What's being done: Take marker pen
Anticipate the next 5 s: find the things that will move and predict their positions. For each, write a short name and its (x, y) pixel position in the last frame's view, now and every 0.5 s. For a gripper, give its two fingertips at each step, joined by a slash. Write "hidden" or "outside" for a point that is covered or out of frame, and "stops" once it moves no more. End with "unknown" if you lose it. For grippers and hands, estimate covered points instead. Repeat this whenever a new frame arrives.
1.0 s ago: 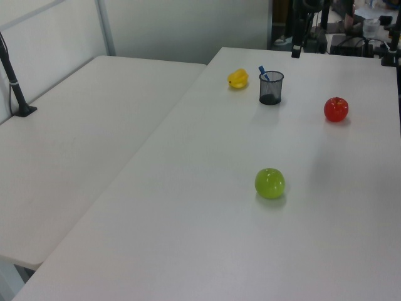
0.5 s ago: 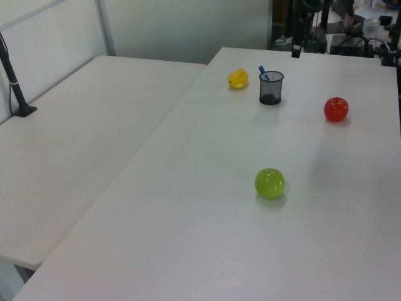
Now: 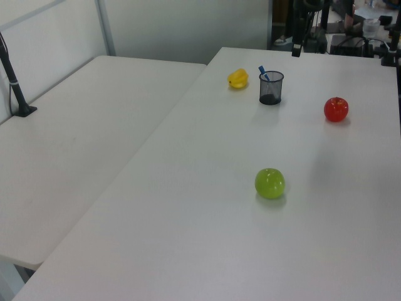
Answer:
blue and white marker pen: (269, 83) (269, 83) (269, 83) (269, 83) (269, 83) (269, 83) (269, 83) (271, 83) (270, 77) (269, 53) (270, 43)
gripper: (301, 45)/(295, 55) (295, 32)/(287, 43) (292, 20)/(281, 31) (286, 31)/(274, 40) (278, 43)/(268, 50) (271, 55)/(261, 62) (268, 63)/(258, 70) (265, 66)/(260, 70) (263, 64)/(260, 66) (262, 33)/(260, 35) (264, 23)/(261, 24)

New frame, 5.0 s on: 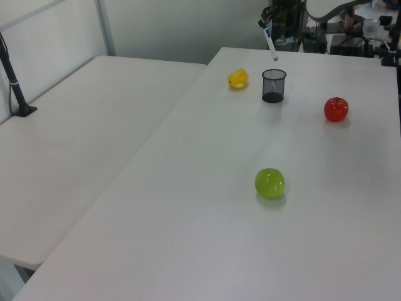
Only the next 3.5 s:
blue and white marker pen: (270, 43) (265, 72) (260, 111) (260, 140) (256, 150) (255, 153) stops
gripper: (263, 24)/(260, 25) (253, 55)/(250, 56) (244, 96)/(242, 98) (242, 128)/(240, 130) (239, 135)/(236, 138) (242, 127)/(232, 138) (263, 96)/(253, 107) (303, 57)/(292, 67)

